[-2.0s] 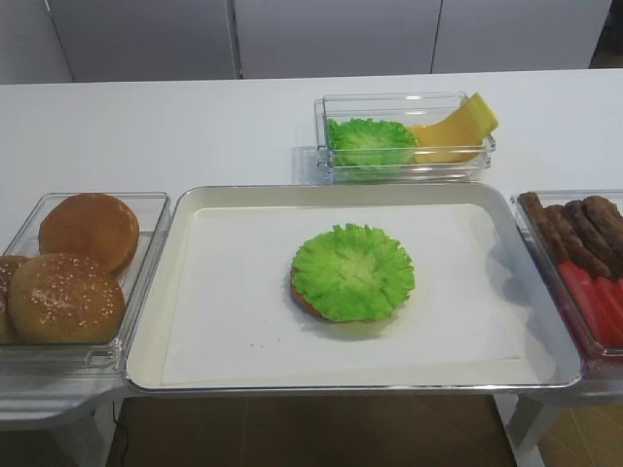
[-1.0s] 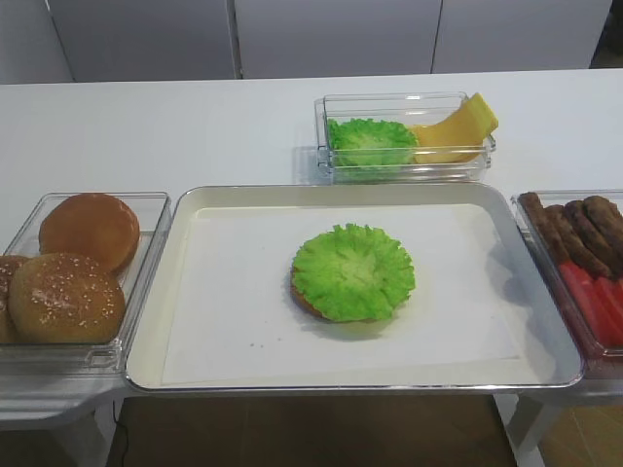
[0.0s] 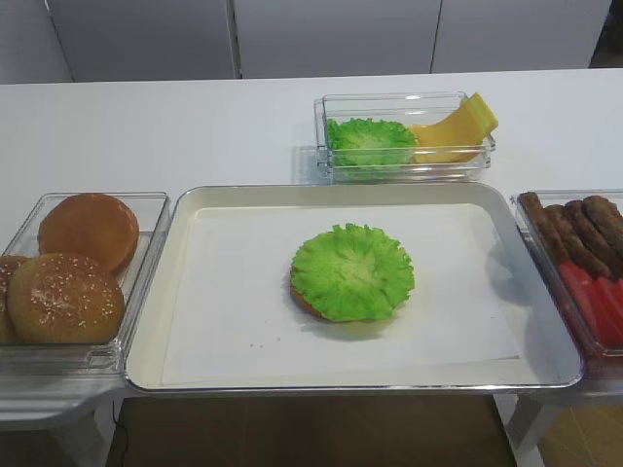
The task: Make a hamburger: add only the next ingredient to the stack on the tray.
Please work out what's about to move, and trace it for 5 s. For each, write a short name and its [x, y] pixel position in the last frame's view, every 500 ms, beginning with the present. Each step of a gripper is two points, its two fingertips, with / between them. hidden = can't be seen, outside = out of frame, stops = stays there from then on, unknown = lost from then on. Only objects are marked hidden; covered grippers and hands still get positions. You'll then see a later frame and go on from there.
red tomato slice: [588, 303] [588, 303] [588, 303] [588, 303] [588, 303] [588, 303] [588, 303] [588, 301] [590, 270] [570, 150] [474, 191]
black robot gripper: outside outside outside [574, 290]/[611, 285] [570, 288]/[608, 283] [568, 288]/[603, 282] [571, 292]/[599, 284] [574, 294]/[596, 284] [582, 253]/[599, 243] [565, 131]/[580, 121] [464, 175]/[479, 166]

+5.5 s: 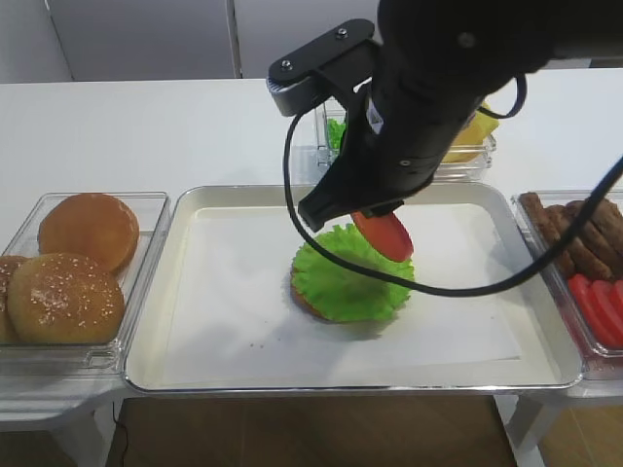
red tomato slice: [381, 230] [378, 237] [378, 239] [372, 248] [362, 259] [356, 270] stops
black robot gripper: [366, 218]/[382, 210] [362, 227]/[379, 219] [361, 230]/[378, 222] [353, 241]/[369, 231] [334, 258]/[353, 242] [329, 267]/[346, 252] [430, 191]/[496, 177] outside outside outside outside

